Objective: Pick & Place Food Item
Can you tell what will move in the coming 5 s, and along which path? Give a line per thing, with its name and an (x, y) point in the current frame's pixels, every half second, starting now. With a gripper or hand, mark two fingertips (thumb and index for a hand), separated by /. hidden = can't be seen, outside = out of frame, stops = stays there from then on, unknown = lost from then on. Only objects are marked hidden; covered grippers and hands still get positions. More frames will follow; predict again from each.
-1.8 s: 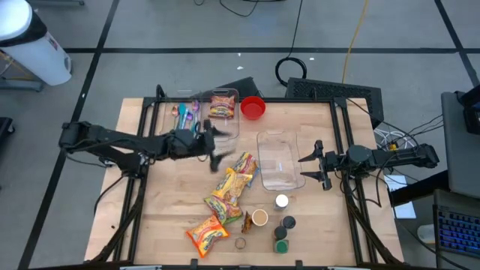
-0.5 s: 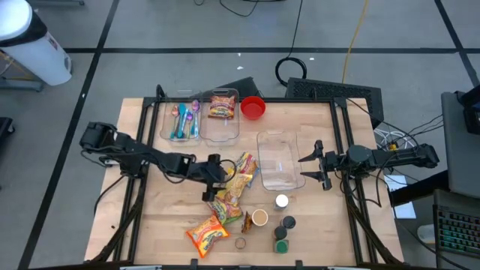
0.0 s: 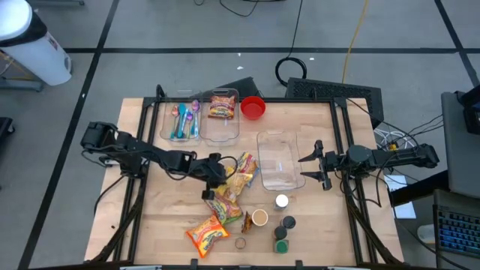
yellow snack bag: (232, 184) (226, 178) (226, 148) (219, 116) (222, 104) (224, 102) (223, 103) (222, 103) stops
black handheld controller: hidden hidden hidden hidden (189, 264) (193, 257) (195, 254) (192, 255) hidden hidden hidden
human hand: outside outside outside outside (195, 262)/(184, 254) (195, 251)/(184, 247) (194, 245)/(183, 245) (191, 246)/(180, 249) outside outside outside
robot's left gripper: (227, 178)/(226, 183) (223, 175)/(222, 176) (221, 144)/(221, 144) (213, 113)/(213, 113) (215, 100)/(215, 100) (218, 98)/(218, 98) (215, 93)/(215, 94) (218, 88)/(217, 91) (213, 79)/(212, 89) (218, 85)/(222, 98) (236, 134)/(237, 148)

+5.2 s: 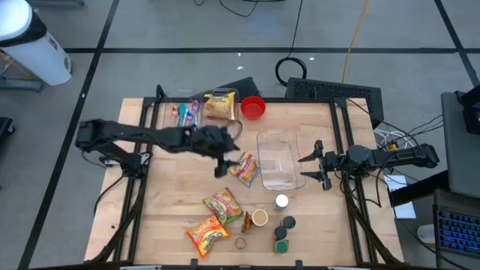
blue-edged colorful snack bag: (245, 169) (245, 169) (245, 169) (243, 170) (236, 167) (224, 136) (213, 109) (218, 110) (222, 119) (224, 124) (224, 125)
robot's left gripper: (240, 149)/(240, 162) (241, 153)/(246, 165) (240, 156)/(246, 166) (243, 161)/(245, 166) (235, 162)/(235, 163) (219, 130)/(219, 130) (208, 106)/(208, 106) (216, 112)/(216, 112) (220, 117)/(220, 117) (221, 116)/(220, 117) (220, 108)/(218, 115)

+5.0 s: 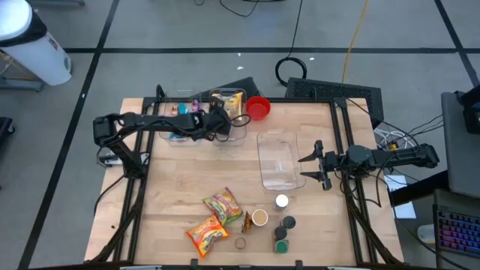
green snack bag: (223, 206) (223, 206) (223, 206) (223, 206) (223, 204) (223, 201) (223, 198) (225, 172) (229, 129) (229, 122) (228, 124)
robot's left gripper: (220, 108)/(217, 115) (214, 96)/(215, 106) (217, 117)/(221, 128) (221, 186)/(216, 198) (231, 199)/(227, 209) (229, 200)/(227, 210) (226, 200)/(226, 201) (228, 173)/(228, 173) (227, 121)/(227, 122) (227, 110)/(227, 110) (229, 116)/(229, 116)

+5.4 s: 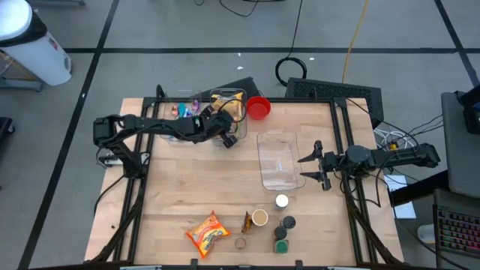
robot's left gripper: (229, 122)/(229, 122) (226, 119)/(231, 125) (229, 118)/(235, 126) (229, 124)/(229, 124) (229, 130)/(229, 131) (228, 130)/(229, 131) (230, 133)/(231, 135) (217, 187)/(212, 200) (206, 212)/(205, 226) (208, 220)/(209, 232) (208, 221)/(209, 229)

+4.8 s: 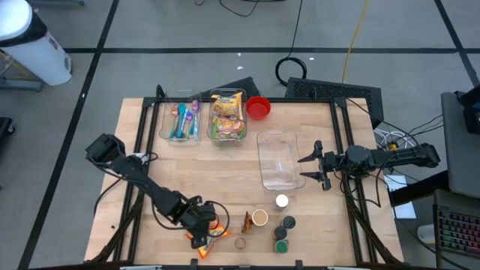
orange snack bag: (207, 235) (207, 232) (212, 210) (219, 168) (225, 119) (226, 114) (227, 110) stops
robot's left gripper: (207, 220)/(209, 232) (209, 224)/(209, 225) (212, 206)/(212, 206) (216, 160)/(216, 160) (219, 114)/(219, 115) (220, 97)/(220, 97) (229, 103)/(229, 103) (227, 111)/(227, 112) (230, 108)/(228, 115) (231, 107)/(233, 120) (220, 130)/(216, 146)

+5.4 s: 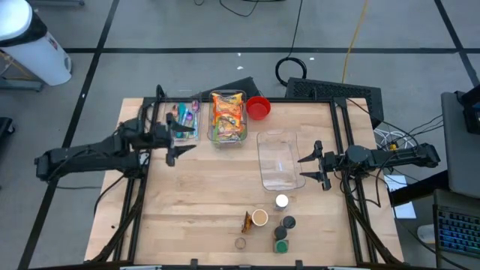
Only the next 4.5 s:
robot's left gripper: (196, 129)/(197, 145) (180, 128)/(182, 142) stops
robot's right gripper: (299, 173)/(298, 162) (301, 171)/(299, 160) (313, 166)/(308, 156) (309, 192)/(300, 175) (278, 209)/(276, 192) (282, 208)/(281, 194) (283, 205)/(282, 193) (281, 207)/(279, 194) (279, 207)/(277, 196) (278, 206)/(276, 196)

